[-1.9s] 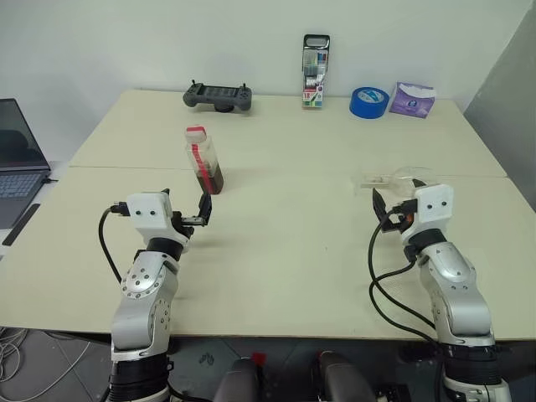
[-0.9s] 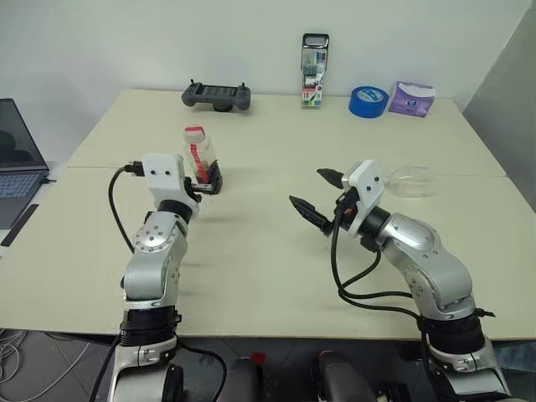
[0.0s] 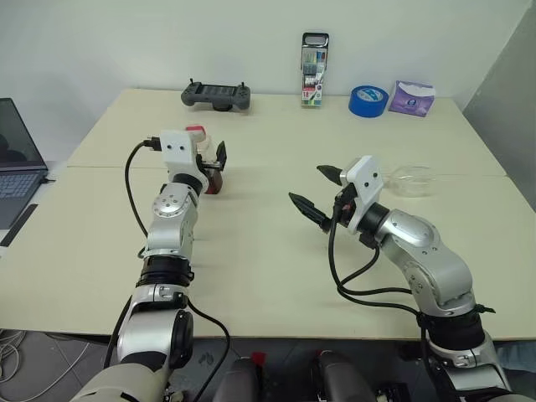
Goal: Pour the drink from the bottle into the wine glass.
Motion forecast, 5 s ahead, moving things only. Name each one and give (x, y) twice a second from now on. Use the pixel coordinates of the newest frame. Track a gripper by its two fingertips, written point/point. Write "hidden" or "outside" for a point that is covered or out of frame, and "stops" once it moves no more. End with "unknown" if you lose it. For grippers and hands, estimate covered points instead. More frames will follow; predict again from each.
clear drink bottle with red stripe: (204, 162) (206, 162) (230, 161) (268, 160) (297, 165) (302, 174) (302, 180) (305, 185) (316, 214) (314, 225) (312, 219)
white bottle cap with red stripe: (195, 133) (197, 132) (223, 130) (266, 127) (298, 131) (303, 142) (303, 148) (308, 154) (322, 180) (322, 192) (317, 187)
left gripper: (186, 139)/(224, 142) (189, 137)/(226, 139) (215, 135)/(250, 140) (258, 131)/(288, 140) (288, 135)/(317, 149) (292, 145)/(320, 161) (293, 152)/(320, 168) (297, 157)/(324, 173) (312, 182)/(339, 206) (312, 192)/(339, 220) (309, 187)/(334, 211)
right gripper: (288, 193)/(317, 167) (292, 193)/(321, 167) (302, 184)/(333, 160) (318, 168)/(353, 146) (315, 155)/(352, 131) (303, 150)/(339, 131) (292, 152)/(328, 136) (294, 158)/(319, 144) (311, 188)/(326, 168) (312, 205)/(320, 173) (311, 158)/(341, 131)

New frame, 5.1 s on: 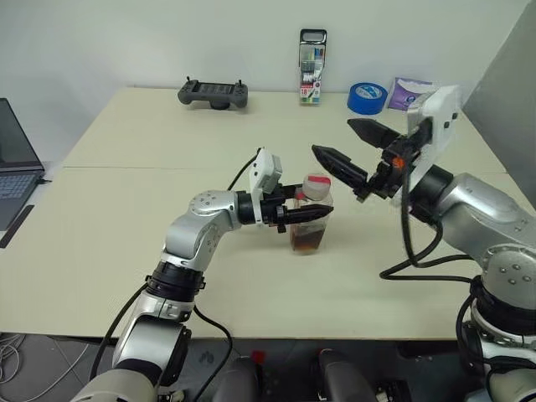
clear drink bottle with red stripe: (312, 218) (312, 218) (308, 217) (309, 216) (313, 216) (305, 210) (304, 203) (312, 209) (312, 209) (302, 205) (301, 206)
white bottle cap with red stripe: (317, 186) (317, 186) (316, 184) (322, 183) (333, 184) (321, 178) (313, 170) (319, 175) (320, 176) (307, 171) (306, 171)
left gripper: (308, 186)/(333, 209) (309, 186)/(333, 210) (306, 185)/(330, 209) (310, 184)/(334, 210) (318, 185)/(344, 214) (308, 179)/(334, 204) (300, 172)/(329, 191) (303, 180)/(332, 201) (305, 180)/(332, 201) (298, 175)/(327, 192) (296, 176)/(323, 193)
right gripper: (312, 146)/(347, 121) (296, 157)/(337, 137) (296, 172)/(331, 157) (302, 181)/(322, 169) (315, 188)/(326, 168) (304, 177)/(327, 148) (300, 157)/(334, 130) (291, 167)/(325, 146) (301, 176)/(335, 152) (335, 169)/(370, 149) (290, 168)/(323, 145)

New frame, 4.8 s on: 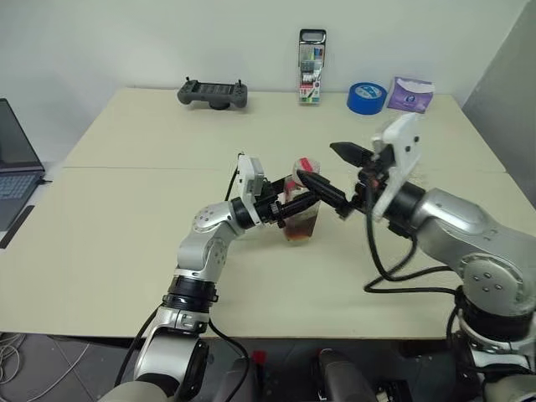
clear drink bottle with red stripe: (301, 205) (300, 207) (299, 208) (298, 207) (298, 207) (297, 207) (292, 199) (282, 184) (265, 168) (213, 153) (182, 157)
white bottle cap with red stripe: (307, 170) (306, 172) (304, 173) (303, 172) (303, 172) (309, 167) (342, 179) (390, 205) (428, 225) stops
left gripper: (296, 175)/(324, 193) (295, 177)/(322, 194) (294, 177)/(321, 195) (293, 176)/(320, 194) (292, 176)/(320, 194) (292, 177)/(320, 194) (285, 170)/(314, 184) (273, 157)/(304, 167) (252, 143)/(286, 149) (196, 128)/(229, 129) (162, 129)/(194, 129)
right gripper: (296, 171)/(329, 145) (281, 163)/(314, 144) (303, 177)/(335, 153) (302, 175)/(332, 149) (291, 169)/(317, 150) (295, 158)/(308, 150) (331, 170)/(339, 165) (379, 198)/(391, 193) (406, 211)/(429, 204) (323, 187)/(356, 172) (264, 188)/(294, 167)

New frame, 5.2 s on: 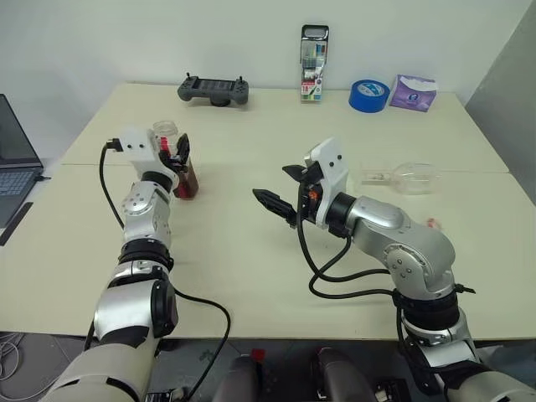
clear drink bottle with red stripe: (176, 162) (171, 166) (172, 169) (169, 171) (166, 172) (165, 172) (163, 172) (162, 171) (166, 170) stops
white bottle cap with red stripe: (431, 226) (429, 225) (427, 224) stops
clear wine glass: (398, 178) (395, 178) (394, 178) (390, 178) (386, 174) (379, 155) (371, 135) (329, 130) (293, 171) (295, 171) (299, 173)
left gripper: (154, 134)/(186, 133) (155, 169)/(194, 170) (177, 209)/(212, 215) (293, 203)/(317, 229) (288, 202)/(310, 226) (279, 201)/(302, 224) (270, 200)/(294, 221) (245, 201)/(270, 220) (208, 202)/(235, 221) (209, 215)/(236, 229) (169, 219)/(201, 225)
right gripper: (252, 190)/(281, 168) (257, 191)/(286, 168) (301, 188)/(326, 176) (376, 171)/(387, 187) (379, 162)/(383, 180) (365, 153)/(370, 167) (352, 145)/(356, 154) (316, 151)/(323, 154) (290, 183)/(301, 182) (286, 197)/(312, 184) (290, 209)/(318, 191)

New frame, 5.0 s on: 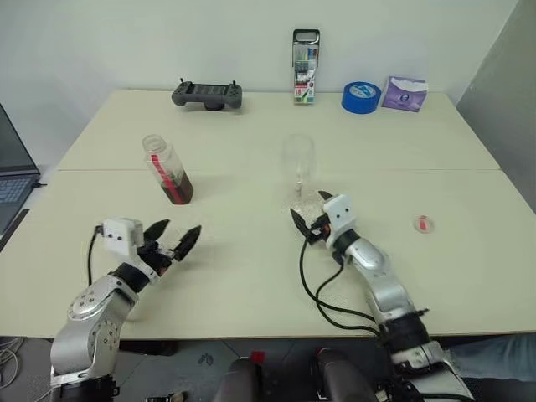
clear drink bottle with red stripe: (168, 170) (170, 169) (173, 168) (173, 168) (178, 166) (238, 77) (255, 88) (272, 100) (272, 97) (270, 98) (271, 93)
left gripper: (169, 219)/(201, 225) (135, 168)/(178, 170) (139, 159)/(180, 161) (154, 147)/(193, 148) (160, 141)/(192, 142) (250, 39)/(271, 68) (269, 67)/(288, 75) (289, 95)/(304, 83) stops
right gripper: (290, 209)/(318, 191) (340, 137)/(379, 109) (308, 99)/(333, 54) (295, 120)/(317, 80) (309, 125)/(334, 90) (363, 207)/(391, 178) (358, 199)/(389, 172) (353, 191)/(387, 166) stops

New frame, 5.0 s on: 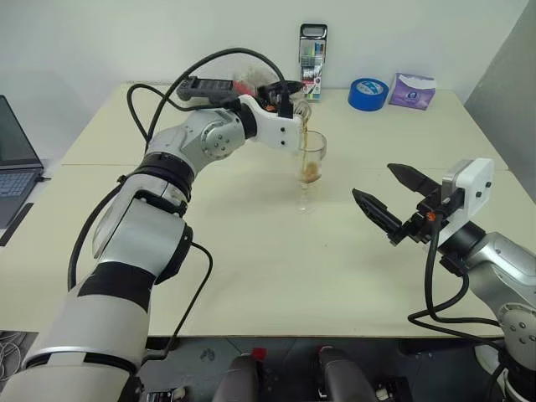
clear drink bottle with red stripe: (271, 93) (271, 92) (270, 85) (269, 83) (267, 82) (244, 106) (216, 136) (194, 163) stops
left gripper: (291, 95)/(305, 85) (291, 95)/(305, 85) (290, 90)/(305, 79) (290, 87)/(305, 76) (288, 85)/(303, 73) (252, 100)/(274, 92) (209, 122)/(239, 119) (173, 143)/(212, 146) (170, 153)/(208, 155) (170, 155)/(209, 157) (165, 171)/(203, 174)
right gripper: (352, 189)/(387, 165) (351, 190)/(385, 166) (347, 193)/(380, 168) (343, 193)/(377, 168) (343, 185)/(376, 160) (314, 187)/(345, 160) (279, 197)/(306, 166) (252, 205)/(276, 171) (259, 206)/(283, 173) stops

